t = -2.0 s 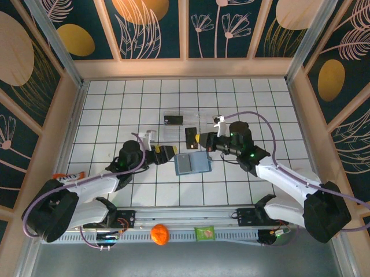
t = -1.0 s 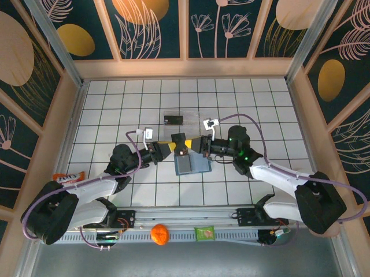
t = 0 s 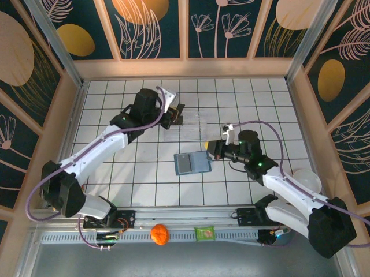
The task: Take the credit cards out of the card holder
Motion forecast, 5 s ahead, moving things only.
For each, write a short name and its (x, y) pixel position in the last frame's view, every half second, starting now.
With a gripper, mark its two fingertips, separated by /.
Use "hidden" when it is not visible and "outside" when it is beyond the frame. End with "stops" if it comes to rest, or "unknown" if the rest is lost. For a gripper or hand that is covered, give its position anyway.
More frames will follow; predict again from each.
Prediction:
robot's left gripper: (176, 111)/(176, 112) (170, 117)/(170, 118) (173, 117)/(173, 117) (175, 120)/(175, 121) (175, 119)/(175, 119) (174, 120)/(174, 120) (173, 117)/(174, 120) (171, 95)/(175, 102) (143, 87)/(166, 94) (131, 123)/(151, 122) (135, 133)/(153, 131)
robot's right gripper: (205, 144)/(205, 144) (208, 143)/(208, 143) (208, 144)/(208, 144) (210, 144)/(210, 144) (210, 144)/(210, 144) (210, 143)/(211, 143) (210, 144)/(210, 144) (209, 144)/(211, 144) (189, 142)/(190, 142) (178, 126)/(179, 126) (177, 119)/(177, 119)

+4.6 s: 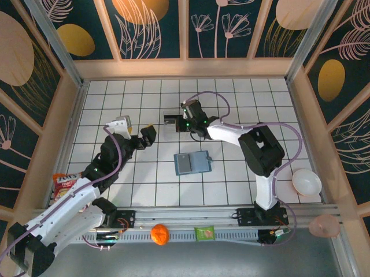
robot's left gripper: (131, 127)/(151, 125) (136, 134)/(154, 132) (137, 143)/(154, 139) (139, 147)/(155, 143) (141, 150)/(156, 146) (158, 154)/(164, 153) (175, 158)/(175, 158) stops
robot's right gripper: (178, 124)/(178, 124) (176, 120)/(177, 120) (175, 146)/(180, 145) (176, 164)/(182, 161) (181, 166)/(183, 165) (185, 163)/(185, 163) (182, 161)/(182, 161) (183, 160)/(183, 160) (196, 156)/(202, 156) (192, 157)/(193, 157) (198, 156)/(200, 156)

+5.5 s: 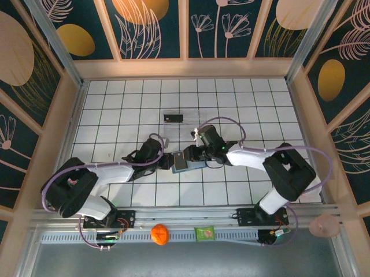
robot's right gripper: (184, 155)/(187, 155) (187, 157)/(190, 158) (187, 158)/(189, 158) (188, 158)/(188, 158) (192, 153)/(194, 153) (186, 155)/(189, 155) (186, 154)/(189, 154) (186, 155)/(189, 156) (188, 157)/(190, 158) (187, 159)/(187, 159) (193, 160)/(193, 160)

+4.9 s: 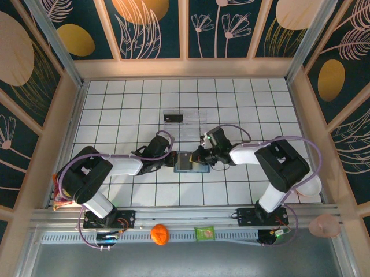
robot's left gripper: (176, 157)/(176, 157) (176, 157)/(176, 157) (184, 155)/(186, 155) (186, 161)/(187, 162) (187, 161)/(188, 161) (188, 161)/(188, 161) (188, 161)/(188, 161) (187, 161)/(188, 161) (186, 160)/(189, 160) (180, 159)/(183, 160) (179, 159)/(180, 159)
robot's right gripper: (191, 160)/(191, 160) (197, 159)/(197, 159) (194, 160)/(195, 160) (194, 160)/(194, 160) (196, 159)/(196, 159) (198, 161)/(200, 161) (196, 160)/(199, 161) (200, 161)/(200, 161) (199, 159)/(201, 159) (196, 158)/(200, 159) (191, 156)/(195, 157)

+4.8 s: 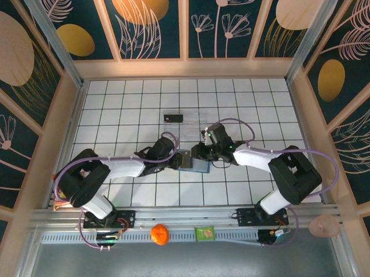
black credit card: (186, 160) (187, 159) (187, 159) (188, 159) (193, 159) (188, 141) (184, 123) (177, 114) (175, 114) stops
robot's left gripper: (179, 159)/(181, 159) (180, 158)/(181, 159) (180, 159)/(181, 159) (180, 159)/(181, 159) (180, 159)/(181, 159) (175, 157)/(184, 158) (157, 143)/(176, 145) (138, 142)/(158, 140) (135, 145)/(155, 142) stops
robot's right gripper: (192, 154)/(195, 155) (191, 157)/(195, 157) (193, 160)/(196, 161) (192, 161)/(193, 161) (198, 161)/(198, 161) (201, 152)/(201, 152) (189, 126)/(189, 126) (182, 115)/(182, 115) (179, 111)/(179, 111) (179, 116)/(179, 116) (177, 120)/(177, 120)

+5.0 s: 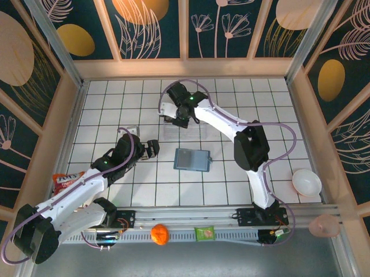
robot's left gripper: (135, 146)/(154, 143) (136, 146)/(155, 144) (136, 146)/(156, 142) (135, 147)/(154, 143) (135, 147)/(154, 142) (135, 147)/(153, 142) (135, 147)/(154, 143) (137, 150)/(156, 146) (140, 151)/(157, 147) (153, 153)/(163, 152) (173, 159)/(173, 159)
robot's right gripper: (177, 120)/(177, 120) (177, 119)/(177, 118) (170, 108)/(173, 103) (177, 120)/(177, 120) (175, 125)/(175, 125) (175, 117)/(175, 117) (178, 125)/(183, 123) (178, 167)/(183, 164) (177, 168)/(181, 165) (180, 164)/(181, 164) (178, 161)/(178, 161)

